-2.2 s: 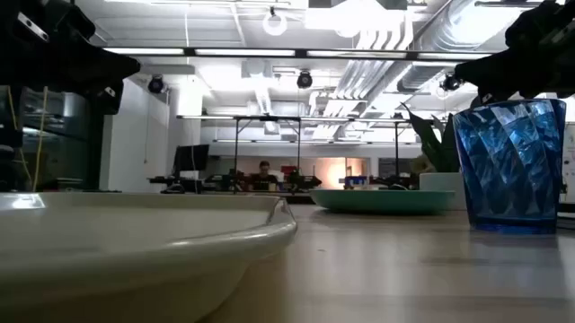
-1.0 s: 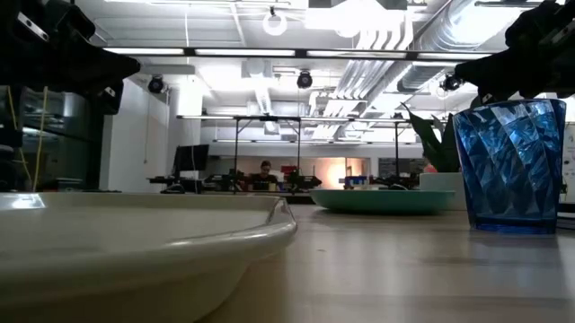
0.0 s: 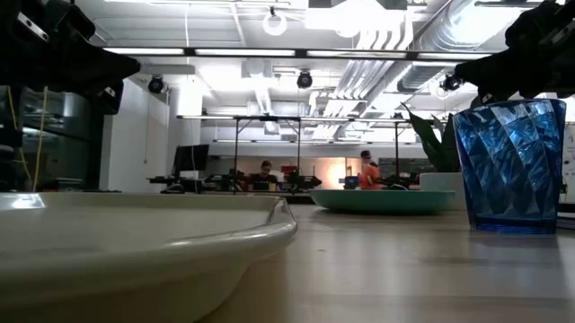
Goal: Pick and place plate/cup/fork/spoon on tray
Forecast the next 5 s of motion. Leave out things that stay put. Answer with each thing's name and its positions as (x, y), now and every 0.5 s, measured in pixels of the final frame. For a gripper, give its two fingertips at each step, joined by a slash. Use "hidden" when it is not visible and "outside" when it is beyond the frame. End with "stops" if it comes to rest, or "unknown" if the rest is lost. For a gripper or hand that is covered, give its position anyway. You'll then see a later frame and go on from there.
robot's left gripper: (137, 66)/(137, 66) (137, 66)/(137, 66) (137, 66)/(137, 66) (137, 66)/(137, 66) (137, 66)/(137, 66) (137, 66)/(137, 66) (137, 66)/(137, 66) (137, 66)/(137, 66) (143, 23)/(143, 23) (184, 74)/(182, 69) (272, 109)/(267, 107)

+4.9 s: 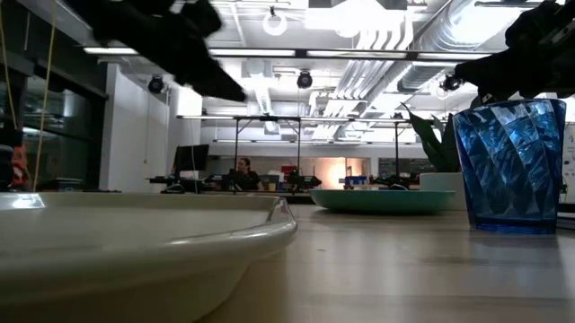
beige tray: (126, 247) (126, 247) (126, 247) (126, 247) (126, 247) (126, 247) (126, 247) (162, 246) (210, 245) (208, 248) (212, 249)
robot's left gripper: (251, 101)/(247, 96) (239, 164)/(221, 161) (187, 102)/(186, 102) outside outside (167, 111)/(167, 111) (130, 194)/(130, 194) (112, 217)/(112, 217) (102, 219)/(102, 219) (71, 220)/(71, 220) (78, 217)/(78, 217)
robot's right gripper: (457, 71)/(457, 71) (457, 71)/(457, 71) (457, 71)/(457, 71) outside outside outside (205, 159)/(205, 159) (306, 240)/(306, 240) (376, 215)/(376, 215) (346, 180)/(346, 180) (404, 208)/(404, 208)

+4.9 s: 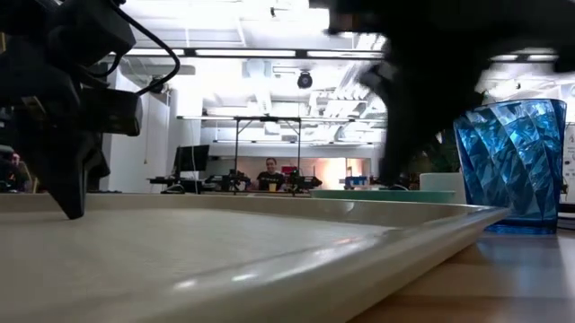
beige tray: (214, 249) (202, 249) (216, 242) (229, 235) (243, 228) stops
teal plate: (382, 201) (382, 201) (378, 201) (375, 200) (371, 200) (371, 200) (371, 200) (371, 200) (371, 200) (371, 200) (372, 182)
plant in white pot: (447, 161) hidden hidden hidden (447, 161) (447, 161) (447, 161) (447, 161) (447, 161) (447, 161) (461, 161)
robot's left gripper: (77, 217)/(77, 217) (76, 217)/(76, 217) (28, 218)/(28, 218) outside (2, 214)/(2, 214) (137, 8)/(137, 8) (175, 35)/(175, 35) (181, 45)/(181, 45) (182, 46)/(182, 46) (181, 47)/(181, 47) (185, 33)/(185, 33)
robot's right gripper: (379, 182)/(379, 182) (400, 235)/(400, 235) (375, 224)/(375, 224) (369, 218)/(369, 218) (362, 209)/(362, 209) (358, 113)/(358, 113) (398, 158)/(400, 157) (412, 183)/(412, 179) (410, 194)/(406, 188) (411, 212)/(405, 204) (404, 196)/(404, 196)

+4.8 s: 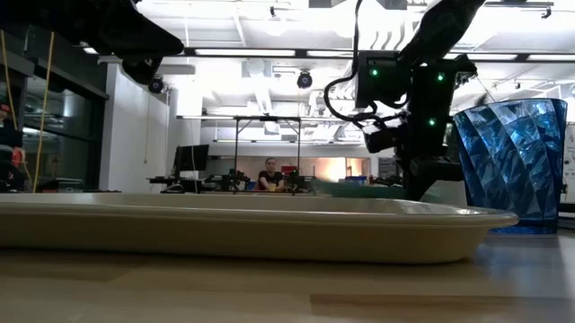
teal plate: (376, 195) (365, 164) (312, 175) (259, 185) (207, 196) stops
plant in white pot: (452, 161) (475, 161) stops
robot's left gripper: (182, 47)/(182, 47) (182, 18)/(182, 18) (179, 10)/(179, 10) outside outside outside outside (166, 3)/(166, 3) (165, 1)/(165, 1) outside (155, 6)/(155, 6)
robot's right gripper: (408, 205)/(408, 204) (366, 162)/(366, 162) (276, 113)/(276, 113) (226, 186)/(226, 186) (261, 205)/(260, 203) (199, 188)/(197, 183) (201, 135)/(197, 130) (356, 75)/(350, 75) (475, 52)/(486, 64) (509, 107)/(522, 115) (510, 108)/(521, 115)

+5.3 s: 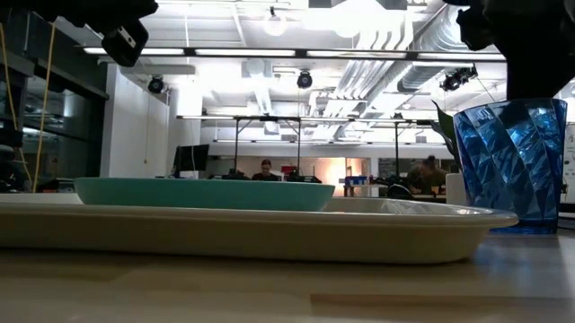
teal plate: (204, 196) (204, 196) (204, 196) (204, 196) (204, 196) (204, 196) (202, 196) (194, 196) (187, 196) stops
blue faceted cup: (510, 166) (508, 165) (511, 164) (501, 139) (402, 68) (357, 141) (356, 159) (344, 160) stops
robot's left gripper: (154, 5)/(154, 5) (154, 5)/(154, 5) (154, 5)/(154, 5) (154, 5)/(154, 5) (155, 3)/(155, 3) (155, 4)/(155, 4) (155, 4)/(155, 4) (155, 4)/(155, 4) (154, 4)/(154, 4) (155, 4)/(155, 4) (183, 37)/(183, 37)
robot's right gripper: (509, 118)/(518, 124) (508, 128)/(516, 133) (511, 129)/(516, 132) (507, 113)/(507, 113) (401, 48)/(401, 48) (360, 104)/(360, 104) (358, 127)/(358, 127) (347, 126)/(347, 126) (346, 136)/(347, 137) (344, 130)/(350, 132) (378, 99)/(388, 101)

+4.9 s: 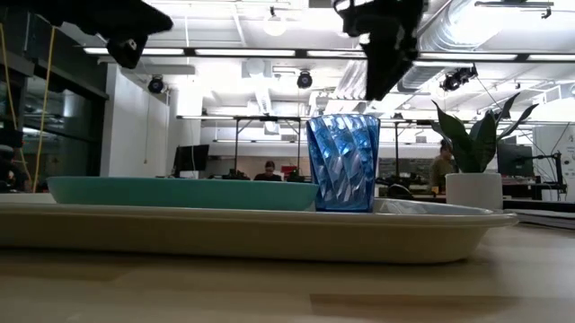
pink-handled fork: hidden hidden hidden hidden hidden hidden hidden hidden (178, 126) (78, 165) (83, 177)
robot's left gripper: (172, 25)/(172, 25) (206, 104)/(210, 101) (210, 172)/(217, 170) (211, 193)/(217, 196) (213, 199)/(218, 202) (211, 204)/(214, 206) (209, 203)/(209, 203) (225, 164)/(225, 164) (178, 117)/(178, 117) (63, 144)/(63, 144) (86, 128)/(86, 128)
robot's right gripper: (369, 100)/(378, 102) (387, 113)/(398, 121) (377, 118)/(386, 128) (372, 114)/(381, 123) stops

